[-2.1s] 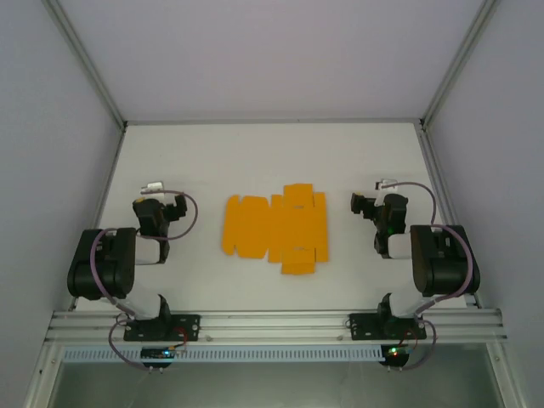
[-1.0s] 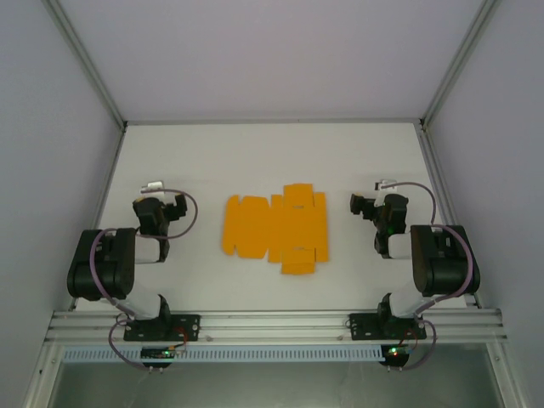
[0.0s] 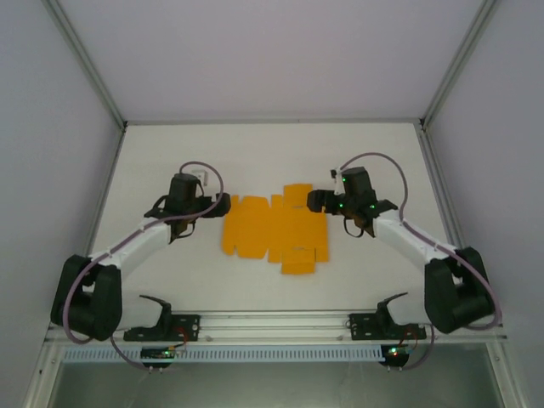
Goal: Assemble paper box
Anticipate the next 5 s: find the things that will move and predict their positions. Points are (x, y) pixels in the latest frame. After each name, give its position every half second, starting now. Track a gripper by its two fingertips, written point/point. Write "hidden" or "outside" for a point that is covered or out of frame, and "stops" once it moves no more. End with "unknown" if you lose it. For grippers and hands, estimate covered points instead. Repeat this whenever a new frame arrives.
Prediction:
orange paper box: (277, 228) (277, 228) (277, 211) (277, 195) (276, 180) (272, 182) (266, 206) (265, 237) stops
robot's left gripper: (196, 197)/(224, 196) (210, 210)/(236, 208) (235, 218)/(242, 216) (240, 201)/(241, 201) (233, 177)/(233, 177) (227, 180)/(227, 180) (196, 207)/(218, 199) (200, 200)/(223, 192) (235, 183)/(255, 179) (246, 188)/(262, 186) (238, 178)/(258, 178)
robot's right gripper: (309, 198)/(331, 198) (301, 216)/(318, 216) (300, 211)/(316, 212) (310, 197)/(328, 198) (323, 199)/(331, 198) (320, 199)/(320, 199) (309, 209)/(309, 209) (295, 208)/(295, 208) (296, 204)/(296, 204) stops

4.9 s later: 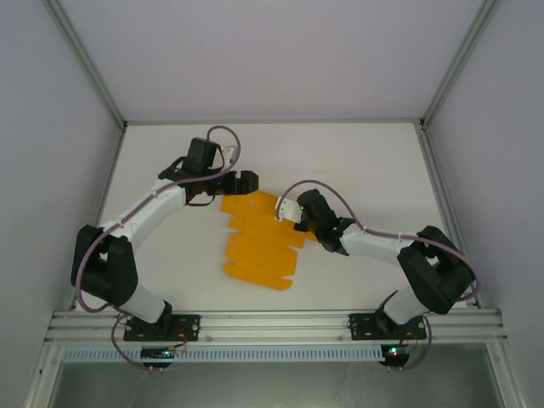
orange paper box: (264, 237) (265, 236) (265, 235) (265, 234) (265, 233) (264, 231) (264, 223) stops
robot's left gripper: (237, 182)/(257, 182) (249, 186)/(264, 185) (262, 188)/(270, 187) (267, 186)/(268, 185) (270, 183)/(272, 181) (259, 188)/(269, 183) (195, 213)/(221, 205) (205, 213)/(230, 208) (231, 210)/(247, 210) (245, 205)/(252, 204) (248, 206)/(248, 206)

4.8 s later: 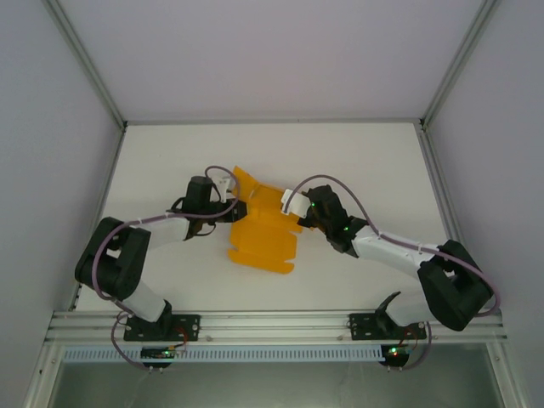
orange paper box: (269, 221) (266, 221) (271, 209) (272, 210) (272, 210) (273, 211) (271, 213) (270, 215) (269, 215) (267, 213) (264, 212)
robot's left gripper: (248, 205)/(249, 205) (236, 204)/(254, 205) (200, 185)/(228, 184) (173, 174)/(201, 166) (193, 175)/(218, 170) (222, 190)/(235, 190) (237, 193)/(248, 196) (236, 197)/(245, 200) (240, 197)/(245, 199) (242, 192)/(245, 193) (243, 190)/(244, 190)
robot's right gripper: (297, 197)/(297, 197) (297, 193)/(297, 193) (291, 178)/(291, 178) (283, 177)/(283, 177) (283, 178)/(283, 178) (285, 179)/(285, 179) (283, 182)/(283, 182) (279, 187)/(279, 187) stops

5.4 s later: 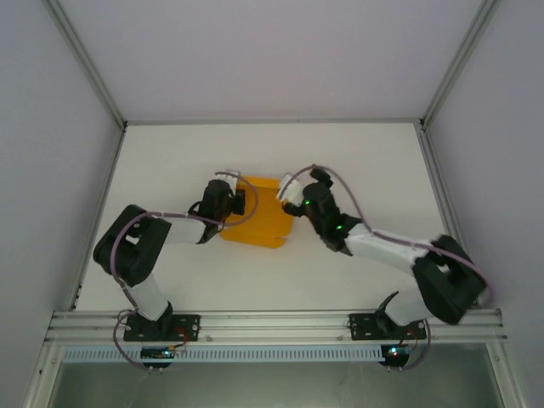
orange paper box: (261, 210) (263, 213) (260, 213) (258, 212) (260, 217) (261, 220) stops
robot's left gripper: (241, 187)/(242, 187) (249, 192)/(250, 192) (246, 189)/(247, 189) (245, 189)/(246, 189) (237, 199)/(245, 200) (237, 196)/(247, 197) (245, 197)/(247, 197) (243, 196)/(244, 196) (244, 197)/(245, 197) (251, 196)/(252, 197) (251, 193)/(252, 193)
robot's right gripper: (288, 193)/(308, 169) (294, 205)/(306, 192) (292, 201)/(293, 201) (292, 201)/(292, 201) (294, 206)/(294, 206) (296, 206)/(296, 206) (297, 205)/(297, 204) (301, 197)/(327, 188) (296, 193)/(315, 181) (294, 205)/(297, 202) (295, 204)/(303, 194)

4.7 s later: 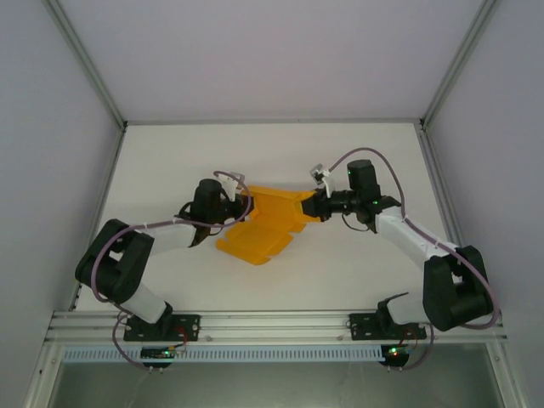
robot's left gripper: (253, 195)/(254, 196) (248, 192)/(249, 192) (245, 193)/(247, 193) (243, 195)/(244, 195) stops
robot's right gripper: (295, 204)/(296, 202) (299, 195)/(317, 178) (285, 193)/(306, 180) (279, 191)/(305, 178) (281, 184)/(311, 174) (305, 217)/(334, 207) (298, 219)/(325, 211) (282, 207)/(308, 198) (278, 200)/(306, 189) (292, 201)/(320, 188) (321, 204)/(341, 198)

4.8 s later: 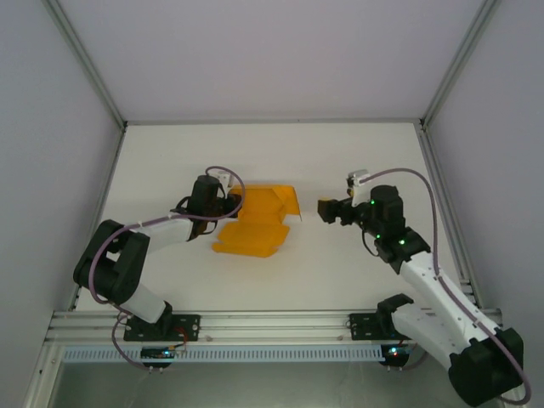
orange paper box: (258, 218) (257, 218) (255, 217) (253, 215) (262, 208) (266, 207) (268, 207) (268, 207) (263, 212) stops
robot's right gripper: (319, 199)/(345, 190) (310, 202)/(324, 196) (285, 206)/(293, 200) (270, 205)/(280, 199) (280, 190)/(280, 190) (281, 188)/(285, 188) (286, 184)/(287, 184) (287, 180)/(288, 180) (261, 188)/(286, 178) (278, 194)/(305, 181) (292, 199)/(306, 191)

